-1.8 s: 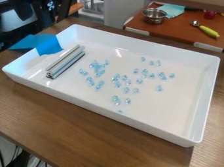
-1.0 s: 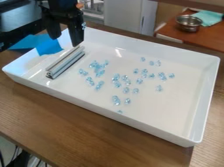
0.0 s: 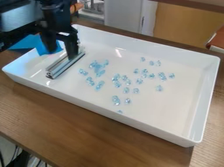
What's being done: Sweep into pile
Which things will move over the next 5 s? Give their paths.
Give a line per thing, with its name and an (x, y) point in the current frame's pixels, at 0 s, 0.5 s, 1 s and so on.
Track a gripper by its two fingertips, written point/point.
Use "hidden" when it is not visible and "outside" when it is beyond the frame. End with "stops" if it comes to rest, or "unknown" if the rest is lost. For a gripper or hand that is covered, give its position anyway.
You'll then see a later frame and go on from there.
silver aluminum bar: (65, 62) (65, 62) (65, 62) (66, 63) (83, 65) (116, 72) (149, 80) (153, 75) (138, 63) (126, 54) (121, 58)
blue crystal beads: (121, 78) (121, 78) (121, 78) (121, 78) (122, 78) (138, 83) (154, 88) (165, 90) (172, 91) (177, 92) (177, 92)
black robot gripper: (51, 52)/(72, 59) (53, 54)/(73, 61) (58, 58)/(74, 65) (62, 61)/(73, 66) (78, 62)/(88, 67) (110, 69)/(121, 74) (142, 76)/(155, 82) (146, 72)/(159, 77) (132, 59)/(144, 63) (119, 50)/(131, 53) (115, 54)/(126, 58)

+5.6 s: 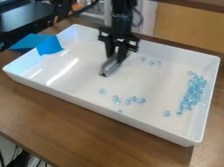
silver aluminum bar: (115, 62) (139, 68) (160, 74) (177, 79) (144, 58) (111, 60) (105, 72) (104, 81) (121, 89) (143, 95) (172, 96)
blue crystal beads: (177, 92) (178, 92) (179, 93) (181, 93) (181, 93) (181, 93) (181, 93) (181, 93) (182, 94) (184, 95) (189, 98)
black robot gripper: (110, 59)/(120, 63) (134, 64)/(145, 69) (156, 70)/(167, 75) (173, 76)/(185, 81) (138, 55)/(150, 59) (105, 56)/(116, 60) (101, 67)/(111, 73) (101, 77)/(111, 83) (117, 83)/(128, 90) (138, 88)/(151, 95) (165, 91)/(180, 97)

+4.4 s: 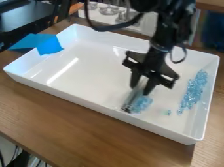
silver aluminum bar: (137, 94) (166, 96) (175, 97) (144, 83) (125, 80) (128, 94) (141, 98) (163, 101) (175, 100) (145, 82) (102, 59)
blue crystal beads: (183, 94) (188, 97) (189, 98) (189, 99) (189, 99) (189, 99) (189, 99) (191, 99) stops
black robot gripper: (133, 88)/(145, 95) (160, 91)/(174, 97) (168, 93)/(183, 99) (139, 78)/(152, 84) (123, 74)/(134, 81) (126, 88)/(137, 96) (137, 92)/(149, 101) (158, 96)/(172, 103) (168, 96)/(184, 100) (139, 78)/(153, 81) (97, 55)/(107, 59)

